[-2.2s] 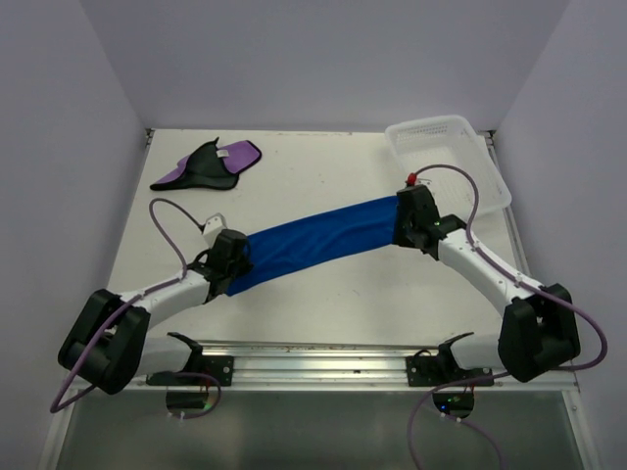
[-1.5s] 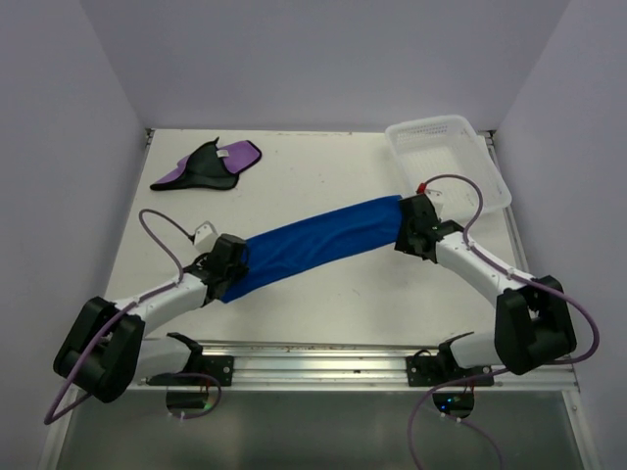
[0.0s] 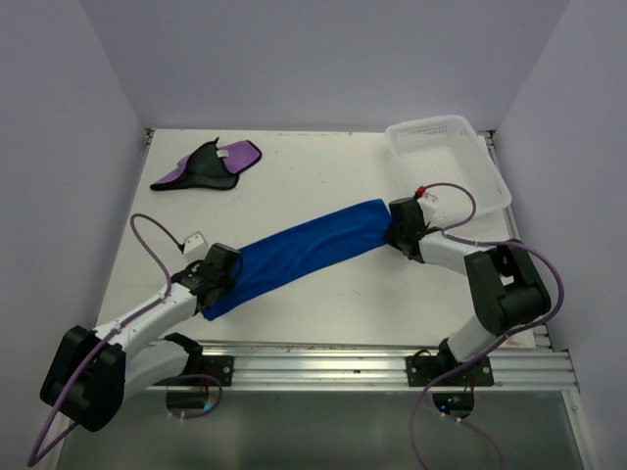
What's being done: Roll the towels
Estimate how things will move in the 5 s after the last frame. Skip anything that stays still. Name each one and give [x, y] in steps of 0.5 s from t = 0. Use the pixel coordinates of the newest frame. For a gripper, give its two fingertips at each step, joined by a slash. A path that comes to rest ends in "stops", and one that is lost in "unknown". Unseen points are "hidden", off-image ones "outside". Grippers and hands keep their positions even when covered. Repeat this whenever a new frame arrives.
blue towel: [298, 253] [298, 253] [302, 254] [309, 257] [315, 258] [313, 258] [303, 260] [294, 262] [285, 265] [277, 268] [269, 269]
robot's left gripper: [217, 286]/[224, 282] [218, 286]/[225, 282] [226, 273]/[235, 270] [232, 261]/[241, 259] [234, 274]/[243, 271] [233, 277]/[242, 274] [231, 282]/[240, 278] [231, 290]/[239, 286] [227, 265]/[236, 260] [197, 245]/[207, 238] [185, 248]/[196, 240]
robot's right gripper: [390, 235]/[402, 240] [391, 235]/[395, 237] [400, 237]/[400, 237] [418, 242]/[418, 242] [416, 242]/[416, 242] [393, 243]/[393, 243] [359, 237]/[359, 237] [334, 232]/[334, 232] [305, 229]/[305, 229] [276, 242]/[276, 242] [249, 234]/[249, 234]

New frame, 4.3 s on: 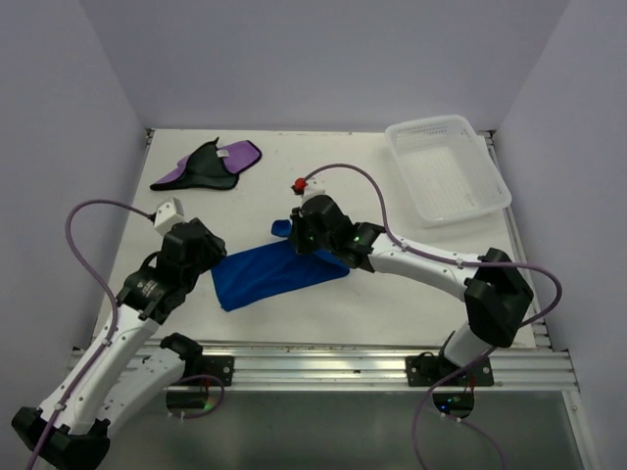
blue towel: [280, 267] [271, 268] [267, 271] stops
robot's left gripper: [211, 248]/[222, 242] [188, 246]/[198, 239] [180, 246]/[191, 238] [178, 247]/[189, 239] [178, 247]/[190, 239] [178, 247]/[190, 239] [180, 247]/[192, 239] [180, 247]/[192, 239] [205, 252]/[209, 250] [232, 271]/[232, 271] [226, 284]/[226, 284]
robot's right gripper: [290, 238]/[290, 238] [261, 238]/[261, 237] [239, 244]/[239, 244] [230, 257]/[230, 257] [226, 271]/[226, 271] [224, 279]/[224, 279] [227, 297]/[227, 297] [221, 308]/[232, 300] [264, 289]/[266, 287] [297, 249]/[297, 249] [295, 238]/[295, 238]

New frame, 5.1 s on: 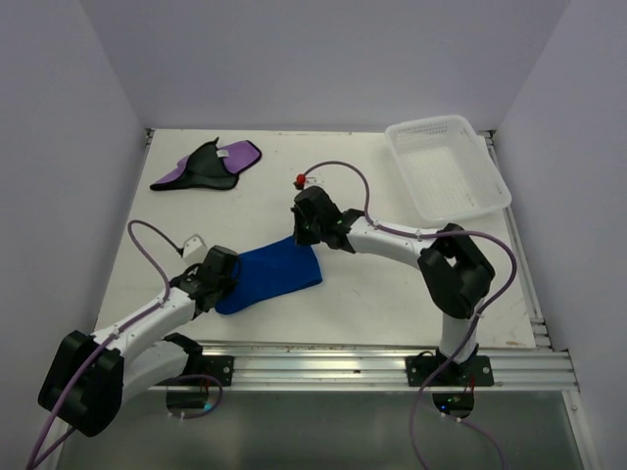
blue towel: [265, 271] [265, 272] [265, 272] [265, 272] [265, 272] [265, 272] [265, 272] [265, 272] [265, 272] [266, 272] [292, 271]
robot's left gripper: [225, 284]/[225, 284] [224, 284]/[224, 284] [224, 284]/[224, 284] [224, 284]/[224, 284] [224, 284]/[224, 284] [219, 287]/[219, 287] [220, 280]/[220, 280] [220, 266]/[220, 266] [217, 264]/[217, 264] stops
robot's right gripper: [295, 236]/[295, 236] [299, 242]/[299, 242] [300, 241]/[301, 240] [308, 232]/[311, 231] [314, 271]/[314, 271] [314, 270]/[315, 270] [305, 242]/[316, 240] [301, 252]/[313, 250] [303, 254]/[315, 252] [309, 256]/[309, 256] [344, 267]/[344, 267]

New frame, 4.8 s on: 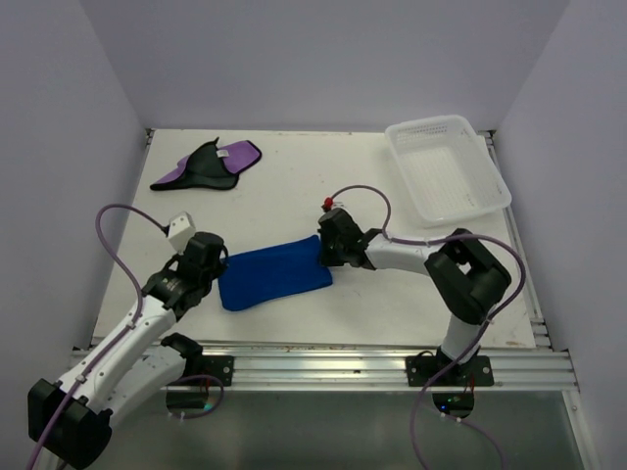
blue towel: [274, 273] [312, 269] [328, 267] [328, 267] [328, 267] [328, 267] [328, 267] [329, 268] [329, 268] [327, 267] [322, 266]
robot's left gripper: [212, 261]/[215, 259] [217, 264]/[220, 263] [223, 267]/[226, 266] [236, 259]/[239, 258] [274, 259]/[277, 259] [327, 267]/[331, 267] [342, 275]/[345, 276] [341, 280]/[344, 280] [338, 283]/[341, 284] stops
robot's right gripper: [321, 259]/[321, 259] [369, 280]/[369, 280] [373, 279]/[383, 286] [377, 283]/[387, 289] [372, 284]/[382, 289] [370, 288]/[381, 293] [366, 290]/[377, 295] [368, 293]/[374, 296] [372, 296]/[373, 296] [368, 290]/[369, 290] [359, 288]/[362, 289]

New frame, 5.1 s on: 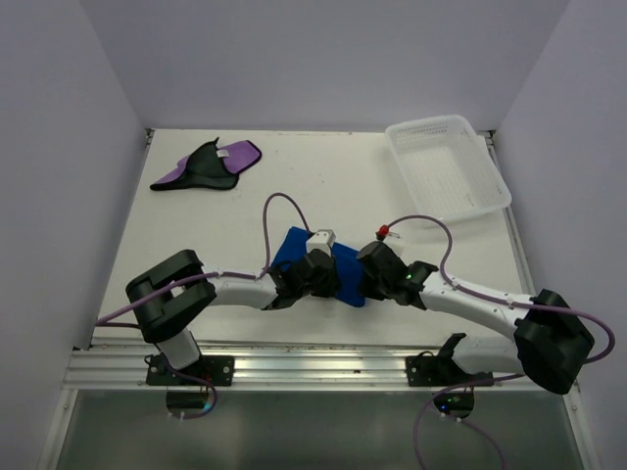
blue towel: [321, 266] [320, 266] [318, 266] [317, 265] [315, 263] [313, 260] [309, 256] stops
robot's left gripper: [337, 284]/[340, 284] [336, 284]/[339, 284] [336, 284]/[339, 284] [336, 283]/[339, 284] [332, 283]/[335, 283] [314, 279]/[317, 279] [323, 289]/[323, 289] [334, 294]/[334, 294] [338, 289]/[338, 289] [334, 287]/[334, 287] [331, 286]/[331, 286]
robot's right gripper: [358, 287]/[362, 288] [351, 286]/[360, 288] [348, 286]/[356, 288] [344, 286]/[352, 288] [340, 285]/[349, 287] [334, 281]/[344, 284] [328, 278]/[338, 282] stops

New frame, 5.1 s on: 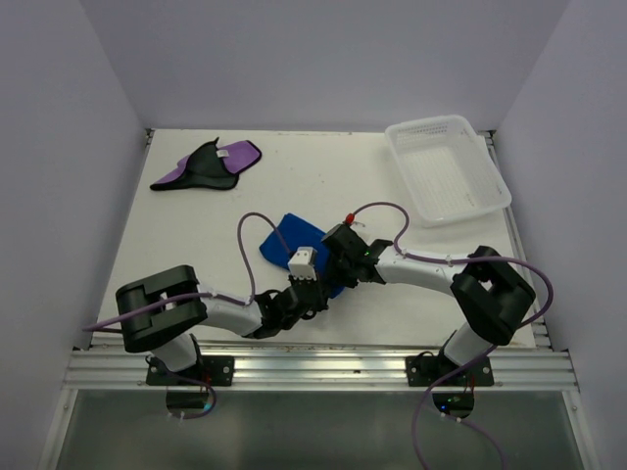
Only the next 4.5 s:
blue towel: [305, 254] [305, 254] [307, 254] [309, 255] [311, 256] [315, 258] [315, 258] [316, 259] [322, 261] [322, 262]
robot's left gripper: [330, 287]/[330, 287] [326, 287]/[326, 287] [324, 289]/[324, 289] [323, 289]/[323, 289] [322, 290]/[322, 290] [318, 292]/[318, 292] [311, 293]/[311, 293] stops
robot's right gripper: [323, 279]/[334, 282] [321, 278]/[334, 281] [326, 268]/[340, 272] [349, 260]/[365, 263] [361, 264]/[375, 268] [360, 261]/[372, 265] [367, 262]/[378, 265] [366, 265]/[371, 267] [373, 270]/[374, 271] [373, 270]/[374, 271]

